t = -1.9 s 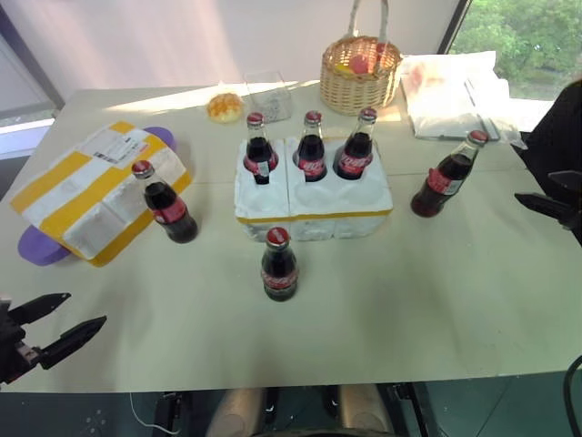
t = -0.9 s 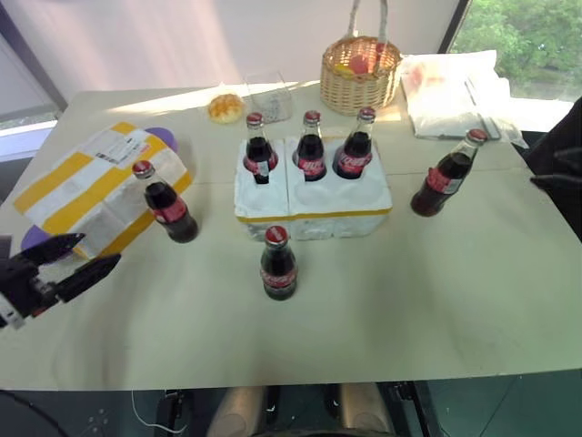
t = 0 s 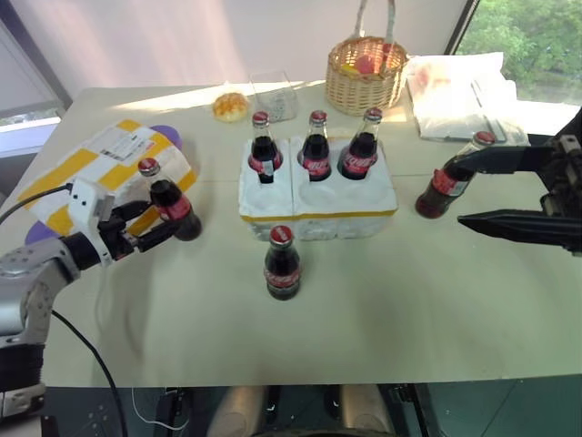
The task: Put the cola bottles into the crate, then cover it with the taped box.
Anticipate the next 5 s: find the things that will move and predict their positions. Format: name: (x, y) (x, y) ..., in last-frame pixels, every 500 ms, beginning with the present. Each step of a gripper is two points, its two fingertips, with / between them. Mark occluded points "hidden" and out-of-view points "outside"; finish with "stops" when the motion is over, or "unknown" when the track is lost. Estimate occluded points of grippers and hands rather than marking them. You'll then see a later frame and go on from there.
glass cola bottle: (169, 204) (169, 204) (168, 200) (210, 140) (257, 155) (266, 168) (266, 176) (266, 183) stops
glass cola bottle: (283, 264) (283, 264) (283, 264) (283, 264) (283, 264) (283, 264) (283, 264) (283, 264) (283, 264) (291, 268) (346, 122)
left gripper: (152, 203)/(184, 222) (170, 192)/(200, 211) (174, 196)/(203, 209) (230, 145)/(253, 164) (273, 160)/(287, 181) (260, 184)/(269, 214) (234, 206)/(240, 246) (208, 227)/(210, 278) (209, 222)/(213, 272) (216, 215)/(218, 263) (223, 202)/(226, 249)
right gripper: (453, 162)/(457, 219) (440, 166)/(442, 223) (432, 173)/(433, 229) (421, 186)/(419, 238) (419, 194)/(410, 240) (385, 209)/(379, 254) (343, 226)/(341, 272) (300, 243)/(303, 290) (278, 242)/(271, 290) (282, 254)/(276, 290) (326, 132)/(314, 149)

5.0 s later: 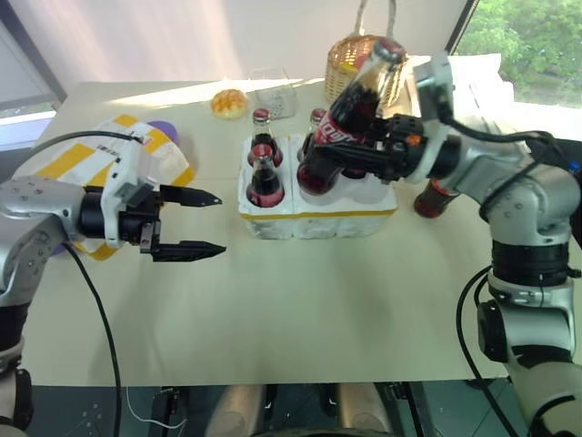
glass cola bottle: (346, 122) (315, 174) (318, 180) stops
glass cola bottle: (449, 178) (449, 178) (449, 178) (449, 178) (449, 178) (449, 178) (455, 128) (394, 142) (371, 163) (367, 175) (368, 178)
left gripper: (223, 202)/(226, 249) (226, 196)/(232, 242) (232, 189)/(238, 237) (251, 178)/(256, 224) (253, 181)/(261, 229) (249, 184)/(259, 232) (247, 182)/(257, 228) (246, 179)/(257, 225) (244, 176)/(256, 222) (244, 173)/(256, 220) (205, 177)/(224, 221)
right gripper: (326, 132)/(314, 149) (309, 174)/(296, 196) (358, 176)/(339, 203) (467, 205)/(432, 220) (479, 188)/(443, 190) (460, 168)/(425, 180) (446, 119)/(417, 127) (378, 138)/(357, 153) (358, 156)/(338, 175) (361, 164)/(340, 187) (402, 162)/(379, 187)

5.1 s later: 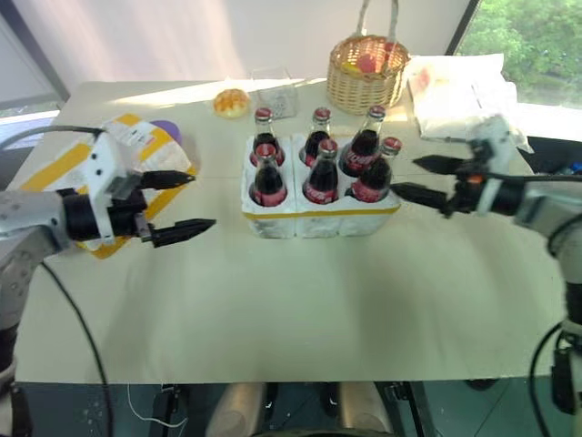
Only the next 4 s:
yellow-taped foam box with purple handles: (104, 189) (104, 189) (104, 189) (103, 184) (120, 158) (205, 142) (291, 126) (322, 135) (317, 147)
left gripper: (195, 178)/(216, 221) (20, 233)/(56, 259) (39, 229)/(60, 252) (43, 219)/(58, 238) (52, 177)/(63, 195) (123, 137)/(128, 161) (193, 98)/(192, 127) (208, 105)/(211, 144) (181, 127)/(194, 175)
right gripper: (412, 161)/(389, 187) (448, 148)/(435, 187) (438, 150)/(434, 200) (445, 151)/(441, 204) (457, 151)/(450, 204) (457, 152)/(447, 202) (458, 153)/(444, 201) (463, 152)/(446, 199) (464, 153)/(447, 199)

